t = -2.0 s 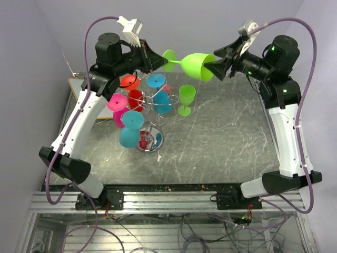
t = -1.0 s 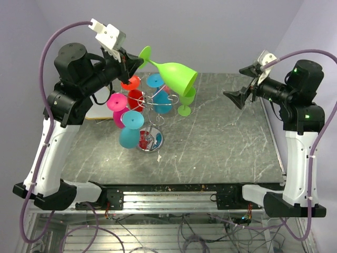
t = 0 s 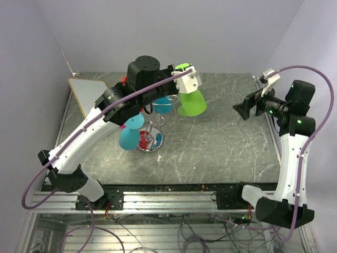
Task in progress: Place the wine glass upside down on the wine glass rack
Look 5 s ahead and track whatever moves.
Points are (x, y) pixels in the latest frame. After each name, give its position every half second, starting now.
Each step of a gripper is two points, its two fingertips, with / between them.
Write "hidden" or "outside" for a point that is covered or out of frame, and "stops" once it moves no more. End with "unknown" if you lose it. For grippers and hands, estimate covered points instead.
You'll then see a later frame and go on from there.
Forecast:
green plastic wine glass: (191, 95) (189, 102) (183, 104) (177, 107) (171, 109) (168, 110) (169, 112) stops
robot's left gripper: (180, 74)/(180, 74) (183, 83)/(183, 83) (180, 85)/(180, 85) (175, 89)/(175, 89) (169, 90)/(169, 90) (166, 90)/(166, 90) (169, 93)/(169, 93) (172, 94)/(172, 94) (173, 94)/(173, 94) (172, 94)/(172, 94) (174, 96)/(174, 96)

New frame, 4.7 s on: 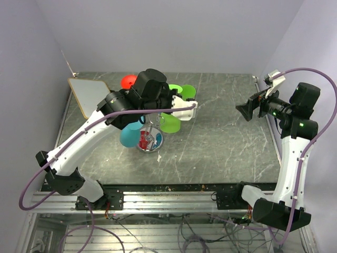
green plastic wine glass: (186, 99) (186, 99) (186, 99) (186, 99) (186, 99) (186, 99) (186, 99) (186, 99) (186, 99) (187, 100) (194, 97)
robot's left gripper: (173, 94)/(173, 94) (175, 96)/(175, 96) (173, 96)/(173, 96) (170, 97)/(170, 98) (168, 95)/(168, 100) (164, 86)/(165, 100) (127, 67)/(139, 91) (81, 71)/(104, 87) (80, 80)/(102, 94) (80, 80)/(103, 93) (81, 80)/(104, 92)
robot's right gripper: (237, 106)/(254, 95) (236, 106)/(253, 95) (237, 106)/(253, 95) (236, 107)/(253, 96) (236, 107)/(253, 96) (237, 103)/(254, 93) (215, 88)/(231, 79) (192, 77)/(208, 70) (190, 92)/(199, 88) (192, 92)/(196, 91) (195, 91)/(196, 91)

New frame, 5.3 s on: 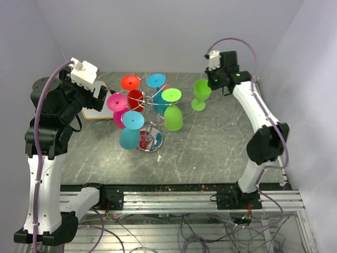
green plastic wine glass: (201, 93) (219, 79) (208, 63) (200, 54) (199, 58) (199, 60) (190, 66) (186, 87) (181, 109) (178, 122) (176, 135)
robot's left gripper: (82, 77)/(105, 90) (91, 57)/(113, 70) (112, 41)/(131, 50) (154, 53)/(167, 58) (165, 60)/(174, 62) (173, 64)/(174, 64) (167, 60)/(167, 60) (154, 54)/(154, 54) (170, 83)/(170, 83) (171, 97)/(171, 97) (174, 113)/(174, 113)
robot's right gripper: (208, 85)/(209, 85) (234, 69)/(234, 69) (229, 46)/(230, 45) (214, 43)/(215, 43) (213, 47)/(213, 46) (213, 48)/(213, 47) (208, 63)/(219, 48) (230, 66)/(247, 47) (237, 73)/(254, 59) (242, 74)/(261, 62) (246, 74)/(265, 63)

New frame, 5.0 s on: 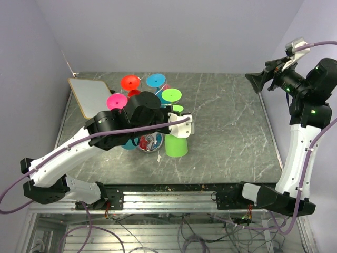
green plastic wine glass: (176, 136) (171, 131) (166, 128) (160, 126) (155, 127) (153, 130) (152, 132) (153, 134) (156, 135) stops
robot's left gripper: (173, 113)/(173, 113) (169, 110)/(169, 110) (166, 108)/(166, 108) (160, 108)/(160, 108) (154, 107)/(154, 107) (155, 112)/(155, 112) (153, 112)/(153, 112) (155, 114)/(155, 114) (157, 116)/(157, 116) (159, 117)/(159, 117) (161, 119)/(161, 119)
robot's right gripper: (247, 74)/(265, 63) (247, 73)/(266, 62) (247, 75)/(265, 63) (247, 75)/(265, 63) (247, 75)/(266, 64) (248, 76)/(266, 65) (251, 75)/(269, 64) (252, 74)/(271, 64) (257, 79)/(277, 71) (256, 81)/(276, 74) (254, 83)/(273, 77)

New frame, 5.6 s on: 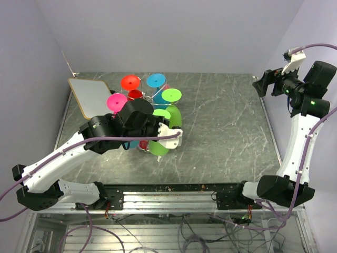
robot's left gripper: (161, 118)/(161, 122) (161, 114)/(160, 123) (160, 113)/(159, 126) (148, 106)/(149, 126) (102, 88)/(119, 108) (55, 97)/(83, 98) (61, 93)/(87, 91) (50, 92)/(77, 91) (49, 96)/(77, 96) (53, 99)/(80, 99) (56, 94)/(83, 96)
robot's right gripper: (253, 83)/(272, 77) (253, 83)/(272, 77) (253, 83)/(272, 77) (252, 85)/(271, 79) (231, 90)/(249, 80) (237, 98)/(258, 91) (242, 93)/(263, 89) (246, 96)/(270, 91) (249, 102)/(274, 96) (248, 109)/(273, 103) (250, 103)/(276, 99)

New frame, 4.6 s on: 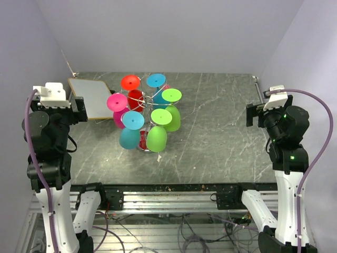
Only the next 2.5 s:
robot's left gripper: (53, 98)/(81, 99) (58, 93)/(84, 96) (62, 92)/(87, 96) (62, 97)/(87, 99) (63, 100)/(89, 103) (65, 102)/(90, 105)
robot's right gripper: (248, 109)/(273, 103) (250, 103)/(275, 99) (250, 102)/(276, 98) (250, 104)/(275, 100) (248, 103)/(272, 98) (247, 103)/(271, 98)

